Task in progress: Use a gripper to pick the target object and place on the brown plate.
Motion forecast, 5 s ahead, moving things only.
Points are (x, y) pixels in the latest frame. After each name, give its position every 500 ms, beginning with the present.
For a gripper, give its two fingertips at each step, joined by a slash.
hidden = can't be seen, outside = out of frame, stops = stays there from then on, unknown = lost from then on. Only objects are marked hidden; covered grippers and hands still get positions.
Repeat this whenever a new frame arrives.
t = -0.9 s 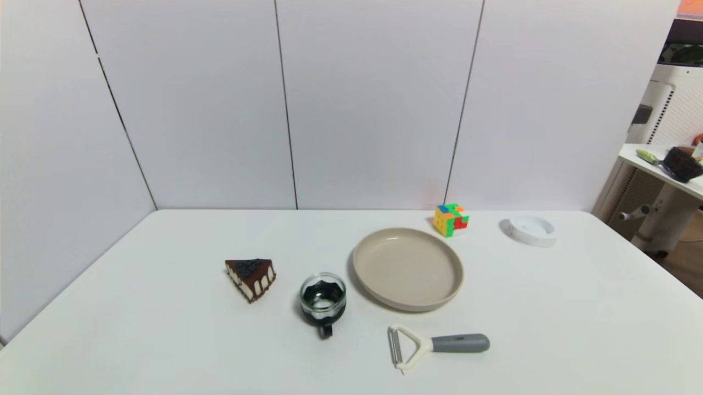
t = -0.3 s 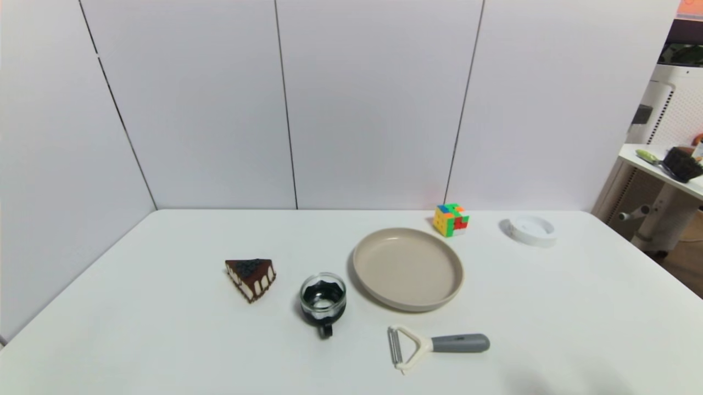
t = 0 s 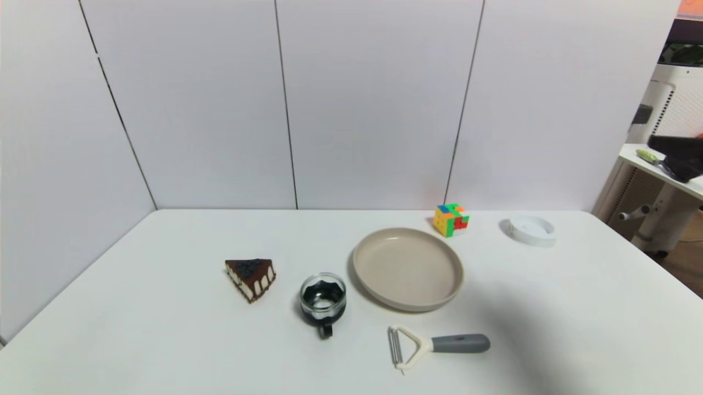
white round dish: (532, 230) (532, 230) (532, 230) (532, 230) (532, 230) (532, 230) (532, 230) (532, 230) (531, 230) (534, 222) (540, 208)
black robot gripper: (656, 165)/(648, 142) (547, 188)/(581, 170) (524, 204)/(567, 191) (513, 210)/(559, 199) (502, 217)/(550, 207) (491, 223)/(541, 213) (483, 225)/(534, 217) (478, 228)/(530, 220) (487, 229)/(521, 223) (499, 221)/(521, 216) (510, 206)/(529, 202)

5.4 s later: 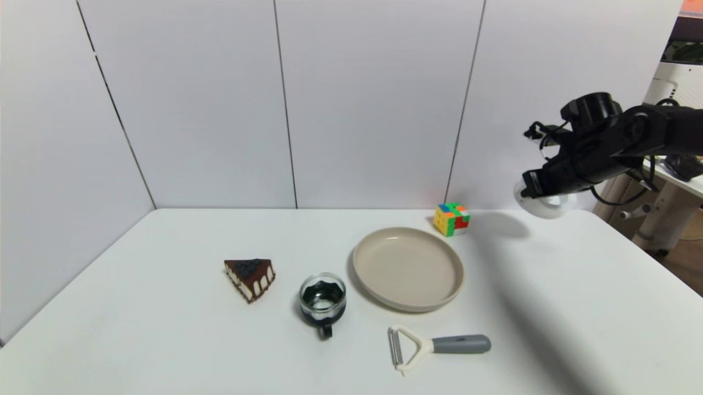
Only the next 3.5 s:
white round dish: (545, 196) (498, 217) (452, 237) (409, 257) (407, 275) stops
black robot gripper: (520, 194)/(535, 190) (476, 220)/(491, 214) (433, 246)/(448, 238) (393, 270)/(409, 260) (405, 265)/(438, 246) (474, 267)/(520, 240) (595, 300)/(645, 268) outside

